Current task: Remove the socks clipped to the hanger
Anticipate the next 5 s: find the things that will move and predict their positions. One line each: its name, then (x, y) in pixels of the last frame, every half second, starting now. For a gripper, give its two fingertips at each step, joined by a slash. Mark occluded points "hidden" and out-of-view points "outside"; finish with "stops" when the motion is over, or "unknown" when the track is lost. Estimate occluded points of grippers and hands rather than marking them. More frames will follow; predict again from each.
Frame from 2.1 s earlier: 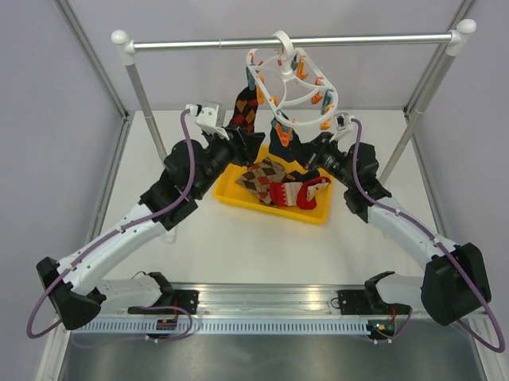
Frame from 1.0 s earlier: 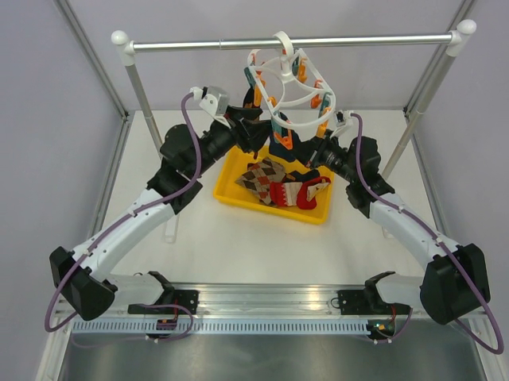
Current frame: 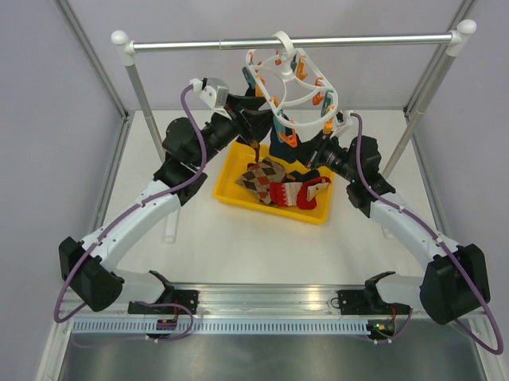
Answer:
dark navy sock: (286, 146) (286, 146) (290, 152) (289, 163) (287, 178) (284, 182) hidden hidden hidden hidden (284, 182)
black, red and orange argyle sock: (251, 125) (251, 125) (251, 125) (251, 125) (251, 125) (252, 124) (253, 123) (251, 123) (244, 128) (241, 138) (239, 139)
white round clip hanger: (291, 89) (292, 89) (292, 88) (292, 88) (292, 88) (293, 88) (294, 85) (293, 81) (292, 78) (290, 91) (289, 90)
robot's left gripper: (268, 98)/(281, 108) (271, 98)/(281, 105) (275, 100)/(279, 103) (275, 100)/(279, 103) (275, 100)/(279, 103) (277, 104)/(281, 106) (281, 106)/(285, 109) (274, 102)/(279, 104) (272, 101)/(281, 103) (264, 103)/(277, 105) (235, 117)/(251, 120)
robot's right gripper: (288, 148)/(288, 148) (288, 148)/(288, 148) (288, 149)/(288, 149) (291, 151)/(291, 151) (288, 167)/(302, 168) (260, 165)/(280, 159) (245, 152)/(268, 147) (257, 144)/(257, 144) (241, 145)/(241, 145) (233, 155)/(233, 155) (235, 156)/(235, 156)

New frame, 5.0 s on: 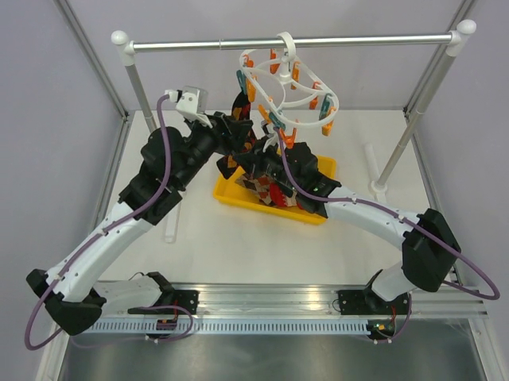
black, red and orange argyle sock: (239, 139) (245, 145) (248, 147) (249, 148) (250, 148) (251, 148) (251, 153) (257, 181) (259, 172) (261, 168) (258, 172)
robot's left gripper: (235, 117)/(251, 121) (213, 124)/(229, 124) (222, 110)/(240, 110) (232, 106)/(249, 107) (237, 93)/(253, 94) (239, 85)/(255, 86) (241, 78)/(252, 78) (247, 77)/(247, 77) (242, 77)/(252, 77) (240, 87)/(255, 88) (234, 114)/(249, 115)
robot's right gripper: (235, 156)/(235, 156) (241, 162)/(241, 162) (245, 166)/(245, 166) (245, 166)/(245, 166) (246, 167)/(246, 167) (248, 169)/(248, 169) (248, 170)/(248, 170) (250, 169)/(250, 169) (262, 157)/(262, 157) (261, 161)/(261, 161) (261, 181)/(261, 181)

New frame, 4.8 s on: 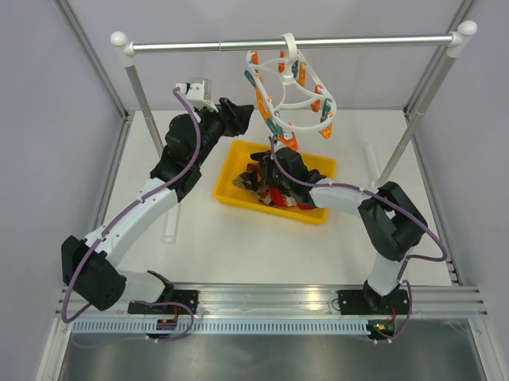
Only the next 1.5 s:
robot's left gripper: (237, 105)/(252, 106) (229, 126)/(244, 126) (227, 138)/(240, 139) (225, 160)/(238, 162)
robot's right gripper: (261, 172)/(261, 172) (261, 186)/(262, 185) (258, 178)/(265, 176) (264, 177)/(277, 174)

